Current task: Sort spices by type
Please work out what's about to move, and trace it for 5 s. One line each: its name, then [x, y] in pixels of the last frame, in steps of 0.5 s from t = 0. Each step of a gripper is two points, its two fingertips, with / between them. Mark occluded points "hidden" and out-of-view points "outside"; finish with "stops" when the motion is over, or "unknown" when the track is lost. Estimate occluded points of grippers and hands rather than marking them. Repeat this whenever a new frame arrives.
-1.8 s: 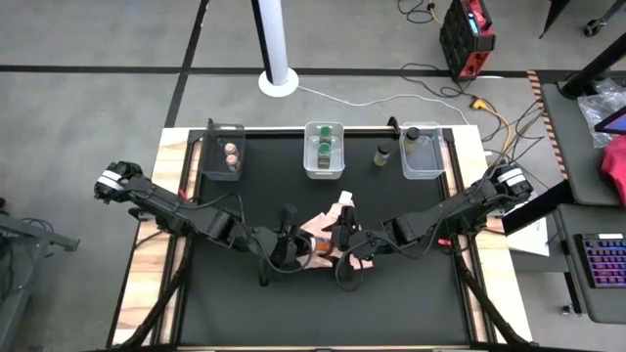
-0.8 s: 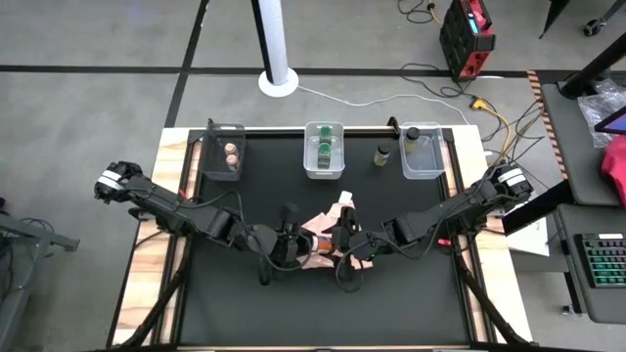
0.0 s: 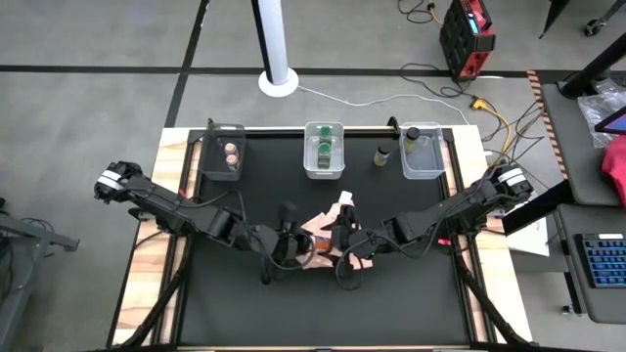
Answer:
red spice bottle with black cap: [317, 244] [317, 244] [318, 243] [322, 244] [323, 242] [322, 240] [330, 236] [337, 235] [334, 237] stops
left gripper: [308, 238]/[308, 251] [307, 236]/[307, 253] [310, 232]/[309, 256] [322, 231]/[319, 257] [324, 232]/[320, 254] [324, 232]/[322, 252] [315, 224]/[313, 249] [308, 223]/[307, 249] [315, 227]/[314, 250] [329, 228]/[329, 251] [335, 229]/[335, 252]
right gripper: [321, 237]/[321, 253] [321, 237]/[321, 253] [321, 236]/[321, 252] [322, 237]/[322, 253] [323, 234]/[322, 251] [324, 233]/[323, 250] [333, 229]/[330, 244] [340, 227]/[335, 242] [336, 229]/[332, 246] stops

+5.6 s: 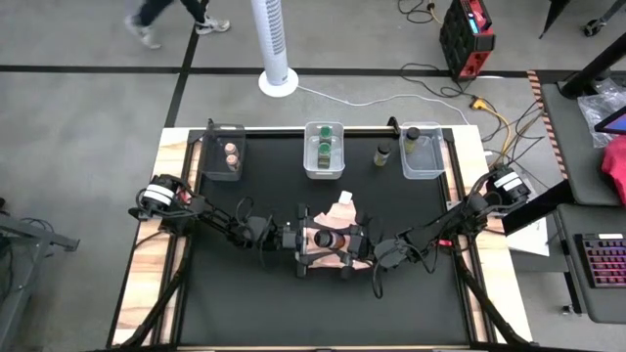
red spice bottle with black cap: [330, 240] [329, 240] [329, 240] [327, 238] [313, 228] [302, 227] [303, 237] stops
left gripper: [335, 230]/[335, 252] [334, 231]/[334, 251] [334, 231]/[334, 250] [332, 231]/[332, 247] [321, 222]/[322, 236] [312, 220]/[312, 233] [313, 231]/[310, 246] stops
right gripper: [332, 230]/[329, 248] [331, 229]/[328, 249] [331, 228]/[328, 250] [331, 225]/[328, 249] [352, 205]/[341, 233] [369, 177]/[354, 201] [325, 222]/[322, 239] [308, 226]/[304, 252] [304, 224]/[299, 249] stops

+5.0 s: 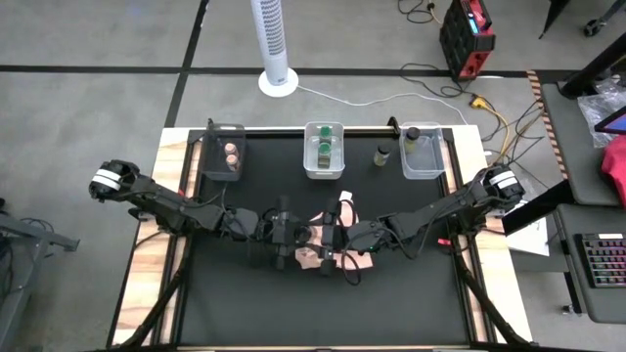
red spice bottle with black cap: [304, 235] [316, 228] [327, 221] [338, 214] [349, 205] [350, 202] [349, 199] [367, 185] [390, 169] [385, 175] [353, 203]
left gripper: [313, 227]/[312, 244] [308, 221]/[311, 240] [303, 216]/[311, 236] [298, 210]/[310, 232] [298, 210]/[310, 232] [297, 210]/[310, 232] [297, 210]/[310, 232] [297, 210]/[310, 232] [297, 210]/[310, 232] [302, 214]/[312, 237] [312, 211]/[315, 236]
right gripper: [303, 226]/[300, 244] [315, 219]/[310, 236] [326, 212]/[320, 228] [337, 204]/[330, 220] [347, 195]/[341, 210] [348, 192]/[343, 207] [349, 189]/[342, 203] [368, 176]/[361, 189] [391, 160]/[385, 173] [389, 165]/[381, 178] [354, 192]/[348, 207]

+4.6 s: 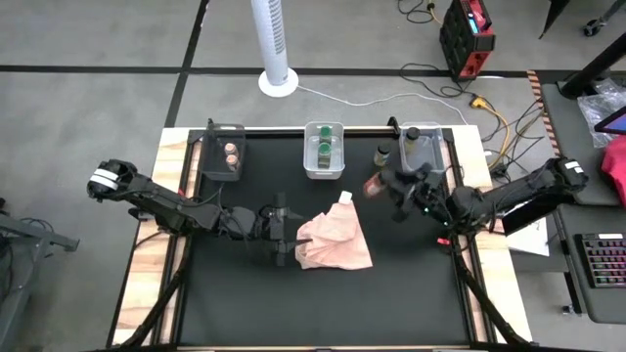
red spice bottle with black cap: [377, 183] [347, 208] [337, 212] [328, 216] [318, 220] [318, 219] [304, 214] [289, 210] [284, 211] [280, 213] [277, 214]
left gripper: [305, 217]/[313, 240] [314, 209]/[316, 236] [317, 210]/[318, 233] [319, 211]/[319, 231] [322, 212]/[321, 229] [322, 212]/[321, 228] [310, 208]/[309, 222] [295, 204]/[295, 217] [291, 205]/[290, 220] [286, 207]/[284, 222] [283, 208]/[281, 223]
right gripper: [382, 172]/[375, 186] [347, 198]/[341, 212] [337, 202]/[332, 217] [326, 206]/[322, 222] [316, 210]/[313, 227] [316, 207]/[312, 229] [324, 206]/[319, 226] [329, 205]/[322, 226] [325, 209]/[315, 232] [320, 212]/[307, 239] [318, 214]/[302, 242]

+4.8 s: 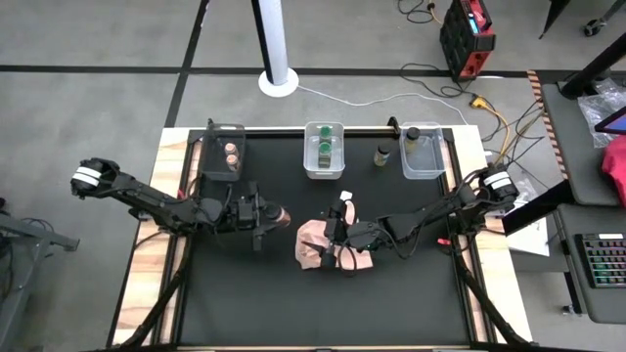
red spice bottle with black cap: [277, 214] [277, 214] [277, 213] [287, 216] [292, 217] [293, 217] [298, 216] [300, 215] [298, 212] [293, 201] [295, 202]
left gripper: [283, 208]/[281, 223] [283, 208]/[281, 223] [283, 207]/[281, 222] [293, 209]/[292, 224] [298, 210]/[297, 226] [297, 208]/[297, 228] [296, 204]/[298, 229] [298, 202]/[300, 227] [298, 199]/[300, 220] [292, 190]/[295, 207] [295, 190]/[297, 208]
right gripper: [318, 214]/[302, 242] [318, 214]/[302, 242] [315, 212]/[298, 241] [302, 209]/[293, 235] [298, 211]/[292, 233] [301, 212]/[296, 228] [305, 211]/[299, 227] [306, 210]/[300, 226] [309, 209]/[301, 226] [318, 204]/[305, 226] [332, 204]/[319, 224]

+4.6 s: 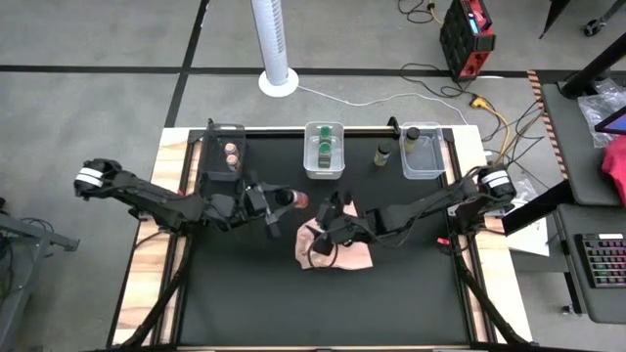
red spice bottle with black cap: [292, 198] [296, 202] [299, 206] [305, 209] [313, 211] [321, 214] [311, 208] [303, 204] stops
left gripper: [291, 188]/[294, 204] [296, 191]/[298, 209] [302, 194]/[302, 213] [309, 198]/[308, 217] [318, 201]/[317, 221] [326, 204]/[326, 225] [302, 201]/[302, 226] [281, 190]/[282, 212] [275, 187]/[276, 209] [268, 185]/[270, 207] [261, 183]/[268, 200]
right gripper: [320, 203]/[305, 226] [336, 205]/[322, 224] [351, 206]/[340, 221] [357, 206]/[346, 220] [345, 205]/[336, 220] [334, 204]/[325, 220] [349, 208]/[341, 222] [351, 206]/[344, 218] [331, 199]/[320, 212] [312, 195]/[298, 208] [313, 200]/[299, 209]

